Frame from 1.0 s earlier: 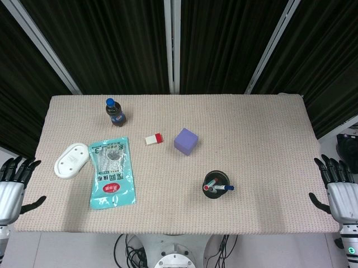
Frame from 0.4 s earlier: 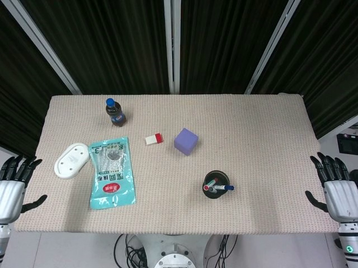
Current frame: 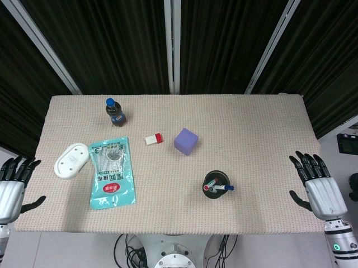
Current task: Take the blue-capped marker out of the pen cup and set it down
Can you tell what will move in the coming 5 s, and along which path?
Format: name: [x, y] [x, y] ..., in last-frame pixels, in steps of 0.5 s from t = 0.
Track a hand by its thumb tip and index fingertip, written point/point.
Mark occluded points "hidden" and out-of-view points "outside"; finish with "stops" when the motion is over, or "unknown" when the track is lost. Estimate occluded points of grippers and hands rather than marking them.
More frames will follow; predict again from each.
blue-capped white marker: [223, 188] [223, 188] [223, 188] [223, 188] [223, 188] [223, 188] [222, 187] [224, 183] [239, 170] [258, 160] [250, 166]
green marker with red ends: [211, 184] [211, 184] [211, 184] [211, 184] [211, 184] [211, 184] [211, 183] [213, 178] [220, 176] [224, 181] [222, 186]
black-capped white marker: [213, 190] [213, 190] [213, 190] [213, 190] [213, 190] [213, 190] [212, 189] [210, 186] stops
left robot hand: [45, 197]/[40, 161] [43, 198]/[37, 162] [40, 199]/[34, 163] [39, 199]/[32, 163] [38, 199]/[32, 163] [37, 198]/[30, 163] [36, 199]/[29, 164] [35, 199]/[29, 163] [37, 199]/[30, 163] stops
right robot hand: [290, 192]/[290, 157] [258, 198]/[247, 166] [237, 196]/[224, 166] [232, 193]/[223, 171] [231, 192]/[227, 177] [230, 191]/[228, 181] [229, 190]/[227, 182] [234, 187]/[232, 179] [253, 175]/[253, 168] [269, 168]/[269, 161] [262, 173]/[261, 163]

